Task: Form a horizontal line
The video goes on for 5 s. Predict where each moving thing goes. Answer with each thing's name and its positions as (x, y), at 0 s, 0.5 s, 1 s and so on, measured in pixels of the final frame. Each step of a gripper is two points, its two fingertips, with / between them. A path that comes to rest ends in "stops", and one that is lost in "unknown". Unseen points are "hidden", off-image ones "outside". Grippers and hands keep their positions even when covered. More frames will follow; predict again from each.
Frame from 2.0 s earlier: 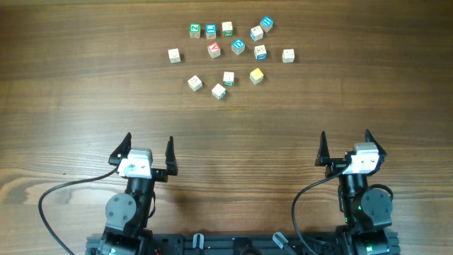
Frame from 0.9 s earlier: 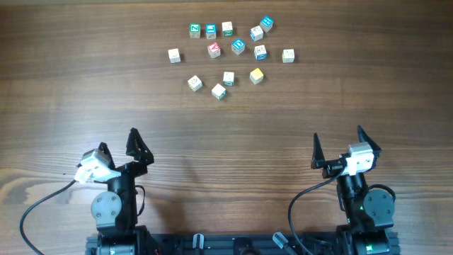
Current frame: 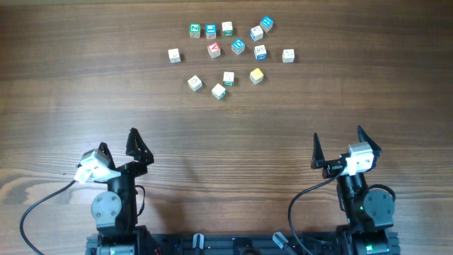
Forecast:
robot's left gripper: (104, 143)/(133, 129) (96, 123)/(134, 116) (100, 25)/(140, 14) (176, 48)/(176, 48) (200, 64)/(205, 64) (209, 62)/(233, 63) (215, 71)/(235, 73) (214, 81)/(232, 84) (214, 88)/(227, 90) (213, 91)/(226, 93) (215, 94)/(222, 95)

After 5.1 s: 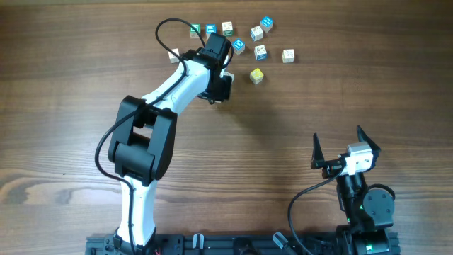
robot's left gripper: (216, 94)/(221, 95) (212, 94)/(225, 96) (213, 93)/(223, 95) (206, 87)/(215, 88) (187, 121)/(196, 121) (182, 138)/(191, 137) stops

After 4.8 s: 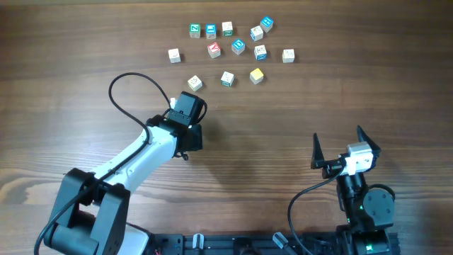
robot's left gripper: (182, 140)/(191, 139) (178, 140)/(194, 139) (176, 140)/(197, 139) (171, 139)/(201, 138) (172, 36)/(198, 34) (186, 57)/(202, 57) (196, 74)/(209, 75) (192, 78)/(206, 78) (185, 76)/(203, 77) (185, 83)/(199, 81) (184, 82)/(201, 77)

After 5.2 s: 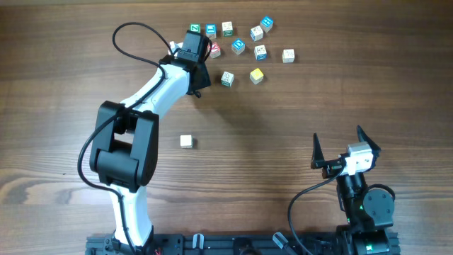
robot's left gripper: (184, 83)/(201, 78) (185, 81)/(195, 80) (181, 82)/(198, 81) (182, 86)/(198, 83) (185, 86)/(197, 80) (186, 87)/(195, 82) (183, 94)/(194, 91) (186, 90)/(197, 88) (184, 89)/(203, 88) (185, 87)/(203, 86) (188, 87)/(198, 86)

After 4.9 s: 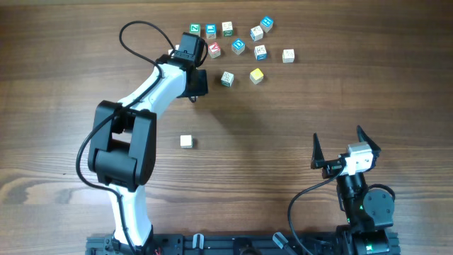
white picture block: (193, 92) (193, 92) (193, 92) hidden hidden hidden hidden hidden hidden hidden (210, 140)
robot's left gripper: (188, 89)/(199, 88) (184, 85)/(198, 84) (186, 88)/(198, 87) (187, 90)/(197, 89) (188, 90)/(196, 90) (186, 86)/(192, 85) (209, 135)/(216, 135) (207, 140)/(215, 139) (203, 139)/(213, 139) (201, 132)/(214, 131) (208, 120)/(215, 120)

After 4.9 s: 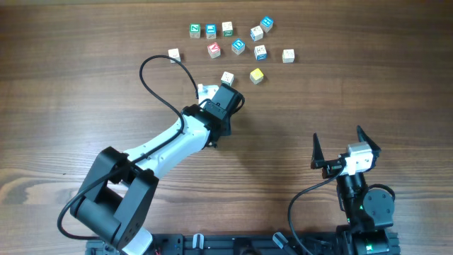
robot's left gripper: (206, 122)/(216, 121) (221, 123)/(221, 123) (220, 132)/(220, 132) (217, 136)/(217, 136) (208, 135)/(209, 135) (207, 136)/(207, 136) (205, 138)/(205, 138) (211, 135)/(211, 135) (191, 160)/(191, 160) (190, 153)/(190, 153) (188, 153)/(188, 153)

